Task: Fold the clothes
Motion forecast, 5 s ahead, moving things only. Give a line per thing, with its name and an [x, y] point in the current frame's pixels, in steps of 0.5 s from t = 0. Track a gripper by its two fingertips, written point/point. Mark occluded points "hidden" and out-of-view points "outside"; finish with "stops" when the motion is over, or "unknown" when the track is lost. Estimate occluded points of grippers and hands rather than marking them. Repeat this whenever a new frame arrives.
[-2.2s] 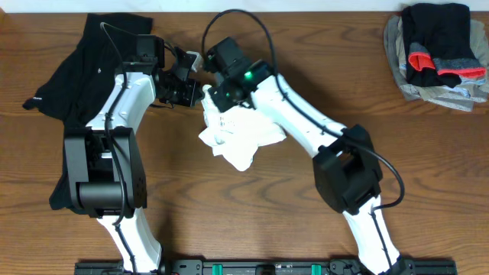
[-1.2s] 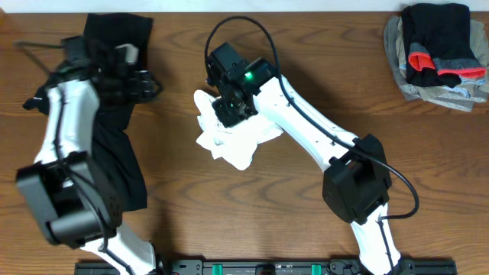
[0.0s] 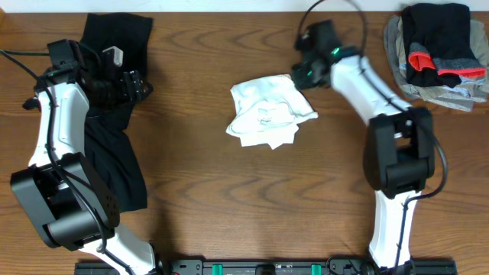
white t-shirt: [270, 111] [270, 111] [269, 111] [267, 114] [272, 108] [286, 94] [285, 93] [285, 93] [323, 71] [369, 43] [416, 15]
robot's right gripper: [296, 78]/[307, 76] [282, 89]/[304, 85] [267, 125]/[295, 137] [260, 124]/[282, 141] [276, 128]/[295, 135] [308, 100]/[340, 107] [304, 93]/[317, 97] [302, 97]/[315, 100] [307, 92]/[308, 92] [356, 13]/[356, 13] outside

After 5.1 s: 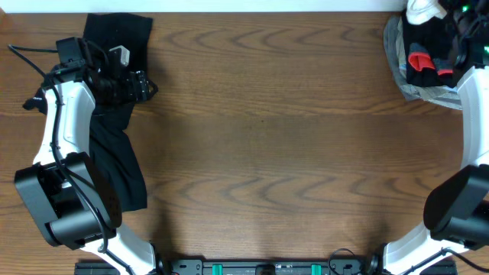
white t-shirt: [425, 9] [435, 16] [444, 25] [451, 37] [451, 39] stops
robot's right gripper: outside outside [459, 16]/[459, 17] [462, 51]/[463, 67] [452, 55]/[467, 83] outside [462, 4]/[481, 7] [436, 28]/[456, 30] [431, 31]/[452, 34] outside [456, 42]/[484, 50]

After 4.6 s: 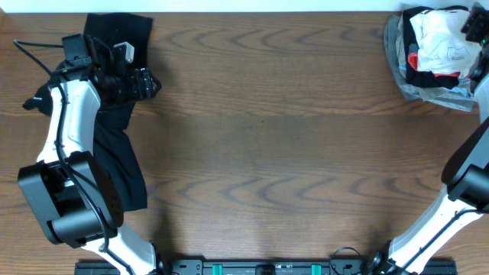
robot's right gripper: [481, 3]/outside [456, 41]/[485, 50] outside outside outside [418, 96]/[477, 97] [386, 101]/[440, 95] [362, 141]/[408, 135] [359, 152]/[402, 149] stops

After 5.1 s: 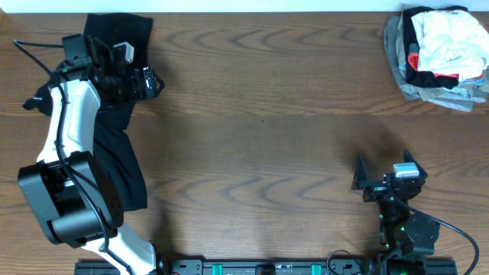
robot's left gripper: [134, 90]/[163, 84] [134, 87]/[165, 83] [163, 66]/[202, 78] [156, 110]/[195, 121] [142, 140]/[183, 148] [138, 153]/[178, 157] [126, 158]/[167, 157] stops

